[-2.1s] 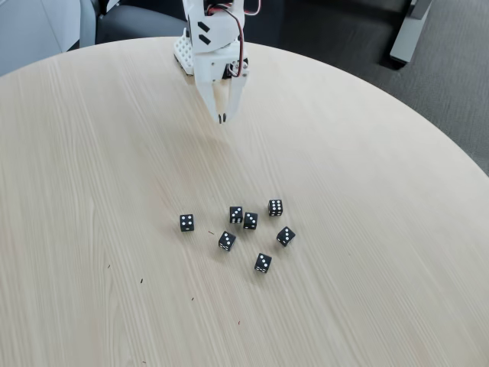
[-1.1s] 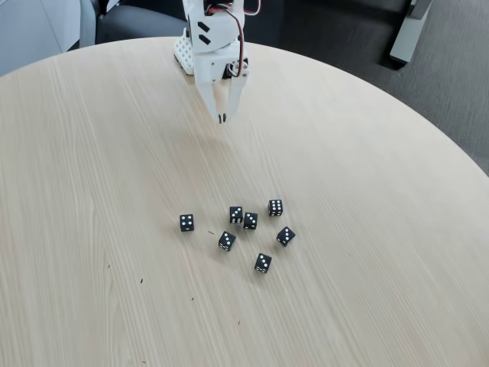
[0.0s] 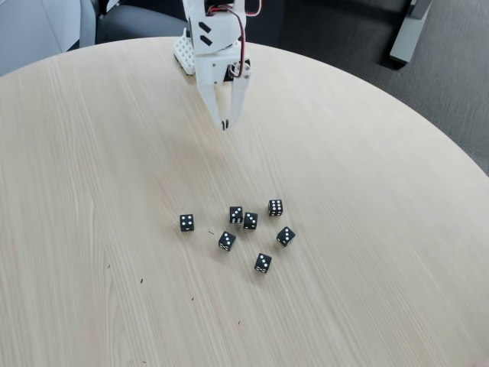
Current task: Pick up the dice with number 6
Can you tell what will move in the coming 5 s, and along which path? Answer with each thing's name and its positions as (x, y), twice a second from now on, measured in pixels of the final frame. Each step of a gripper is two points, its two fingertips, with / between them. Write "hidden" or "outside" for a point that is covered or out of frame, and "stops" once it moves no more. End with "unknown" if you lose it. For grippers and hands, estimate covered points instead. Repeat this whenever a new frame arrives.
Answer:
black die showing six: (275, 207) (275, 207) (275, 207) (275, 207) (275, 207) (275, 207) (275, 207) (281, 206) (300, 204) (314, 204) (316, 206)
black die showing three: (236, 215) (236, 215) (236, 215) (236, 215) (236, 215) (227, 213) (218, 212) (213, 211) stops
white robot gripper: (223, 129)/(227, 128) (230, 144)/(244, 146) (228, 148)/(252, 157) (233, 179)/(259, 187) (233, 197)/(261, 206) (224, 198)/(248, 211) (214, 198)/(234, 216) (226, 196)/(248, 214) (261, 190)/(290, 202) (279, 189)/(313, 196) (286, 196)/(325, 200)

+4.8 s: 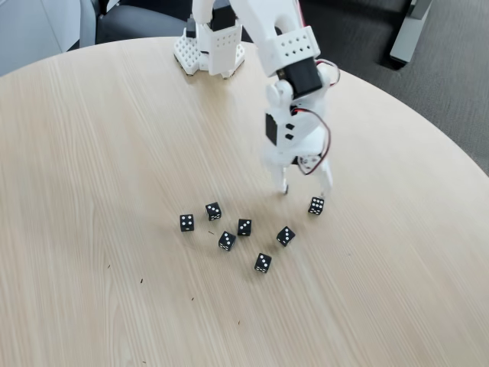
black die showing six: (316, 206) (316, 206) (316, 206) (316, 206) (316, 206) (316, 206) (316, 206) (316, 206) (316, 206) (316, 206) (326, 202)
white robot gripper: (286, 193)/(323, 197) (287, 199)/(328, 204) (288, 205)/(332, 210) (285, 204)/(329, 211) (278, 199)/(322, 208) (271, 194)/(315, 205) (274, 199)/(318, 209) (283, 217)/(326, 225) (291, 215)/(334, 223) (300, 212)/(342, 221) (316, 207)/(353, 212)

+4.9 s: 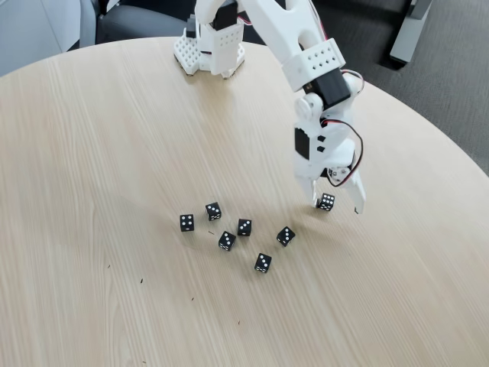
black die showing six: (326, 202) (325, 200) (325, 200) (308, 173) (248, 63) (229, 84) (216, 114) (216, 118) (204, 116) (202, 116) (215, 117)
white robot gripper: (316, 207)/(358, 213) (316, 207)/(333, 209) (316, 207)/(333, 209) (298, 180)/(318, 182) (238, 72)/(260, 70) (219, 91)/(239, 91) (208, 121)/(225, 121) (208, 125)/(224, 125) (196, 123)/(212, 124) (194, 123)/(210, 124) (208, 124)/(224, 124)

